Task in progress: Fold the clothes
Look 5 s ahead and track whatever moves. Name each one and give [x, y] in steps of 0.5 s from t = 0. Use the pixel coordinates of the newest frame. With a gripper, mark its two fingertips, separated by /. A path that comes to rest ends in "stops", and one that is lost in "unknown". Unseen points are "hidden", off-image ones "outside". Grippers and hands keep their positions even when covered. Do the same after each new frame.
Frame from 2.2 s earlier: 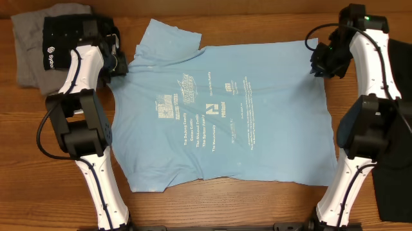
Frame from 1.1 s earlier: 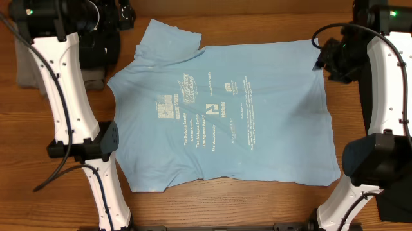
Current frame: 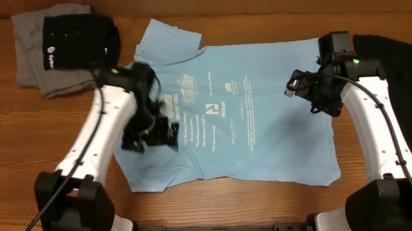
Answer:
robot's left gripper: [144, 152]/[177, 149] [149, 191]/[180, 187] [142, 193]/[173, 188] [142, 201]/[170, 195] [153, 194]/[163, 192] [152, 193]/[153, 193] [152, 187]/[152, 187] [152, 186]/[153, 186] [152, 185]/[153, 185] [152, 186]/[153, 186] [152, 168]/[153, 168]
robot's right gripper: [288, 93]/[319, 107] [297, 93]/[326, 109] [294, 105]/[320, 123] [294, 112]/[318, 132] [297, 114]/[320, 135] [299, 117]/[321, 139] [301, 145]/[318, 168] [316, 151]/[330, 178] [306, 162]/[319, 189] [308, 173]/[308, 175] [309, 169]/[309, 169]

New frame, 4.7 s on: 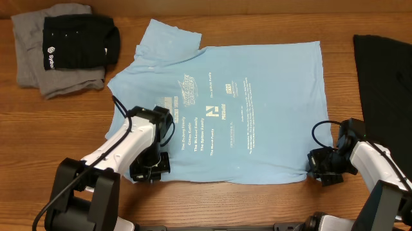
light blue t-shirt: [222, 112] [221, 101] [219, 94] [218, 90] [218, 87] stops
robot's left gripper: [151, 184]/[151, 184] [155, 156]/[155, 156] [159, 131]/[160, 131] [156, 124]/[157, 124] [149, 111]/[149, 111] [145, 100]/[157, 98] [137, 107]/[167, 104] [157, 113]/[179, 109] [160, 107]/[181, 102] [164, 104]/[177, 101] [169, 95]/[172, 95]
robot's right gripper: [308, 173]/[308, 174] [311, 153]/[311, 153] [310, 129]/[310, 130] [311, 117]/[311, 117] [310, 109]/[310, 109] [303, 100]/[304, 105] [305, 80]/[317, 105] [298, 81]/[313, 104] [300, 84]/[316, 108] [301, 85]/[317, 108] [302, 87]/[318, 109]

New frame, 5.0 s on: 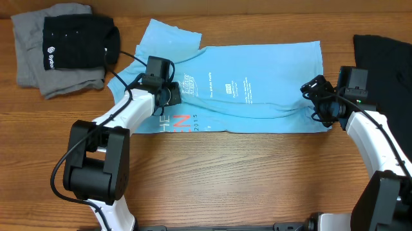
robot's left gripper: [169, 95]/[172, 95] [170, 84]/[174, 83] [169, 77]/[189, 74] [159, 74]/[178, 71] [156, 103]/[170, 98] [142, 99]/[156, 93] [148, 97]/[161, 93] [149, 101]/[161, 98] [149, 101]/[157, 98] [150, 92]/[151, 92] [138, 67]/[148, 64]

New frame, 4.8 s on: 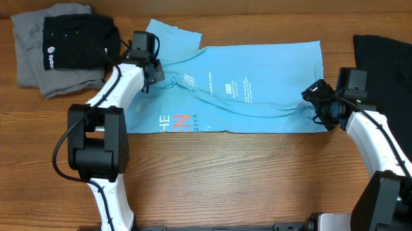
robot's left gripper: [147, 74]/[147, 74] [124, 69]/[148, 62] [137, 80]/[156, 74] [143, 87]/[158, 82] [149, 76]/[154, 74] [141, 58]/[160, 51] [158, 72]/[168, 68] [176, 85]/[176, 85] [170, 67]/[171, 67] [166, 52]/[185, 49] [153, 55]/[183, 50]
robot's right gripper: [305, 92]/[321, 113] [305, 93]/[321, 114] [305, 93]/[321, 114] [305, 94]/[321, 116] [305, 94]/[322, 116] [305, 95]/[322, 116] [305, 95]/[322, 116] [305, 97]/[322, 118] [305, 97]/[322, 118] [304, 101]/[322, 122] [305, 98]/[319, 113]

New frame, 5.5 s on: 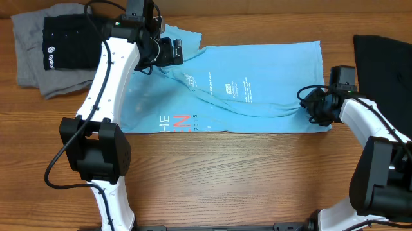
robot's left gripper: [152, 64]/[181, 58] [151, 64]/[180, 59] [151, 64]/[180, 59] [169, 69]/[180, 69] [219, 93]/[219, 93] [232, 107]/[232, 108] [234, 101]/[234, 101] [226, 84]/[231, 86] [189, 66]/[196, 69] [179, 85]/[190, 89] [180, 115]/[186, 117]
robot's right gripper: [303, 104]/[312, 113] [313, 98]/[313, 98] [312, 76]/[326, 92] [311, 79]/[321, 90] [302, 94]/[302, 94] [304, 101]/[304, 101] [300, 111]/[301, 111] [301, 112]/[301, 112] [310, 115]/[310, 115] [321, 114]/[321, 115] [301, 98]/[303, 100]

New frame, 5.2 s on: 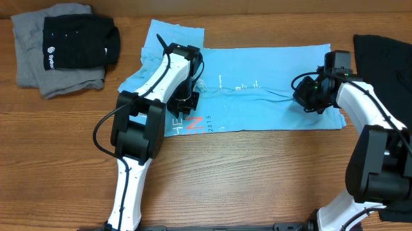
light blue t-shirt: [224, 87] [223, 87] [222, 88] [222, 90] [222, 91] [219, 94] [219, 99] [223, 103] stops
robot's left gripper: [177, 117]/[183, 118] [174, 119]/[179, 119] [167, 118]/[171, 118] [153, 110]/[161, 110] [155, 103]/[165, 102] [159, 122]/[162, 122] [147, 138]/[149, 138] [137, 130]/[140, 129] [128, 61]/[154, 57] [138, 29]/[165, 31] [133, 34]/[155, 35]
robot's right gripper: [294, 98]/[295, 99] [291, 100]/[292, 100] [306, 103]/[306, 103] [325, 102]/[329, 105] [315, 114]/[318, 116] [322, 130]/[322, 130] [329, 139]/[329, 139] [353, 146]/[353, 146] [360, 63]/[375, 91] [315, 67]/[337, 86] [306, 83]/[329, 101]

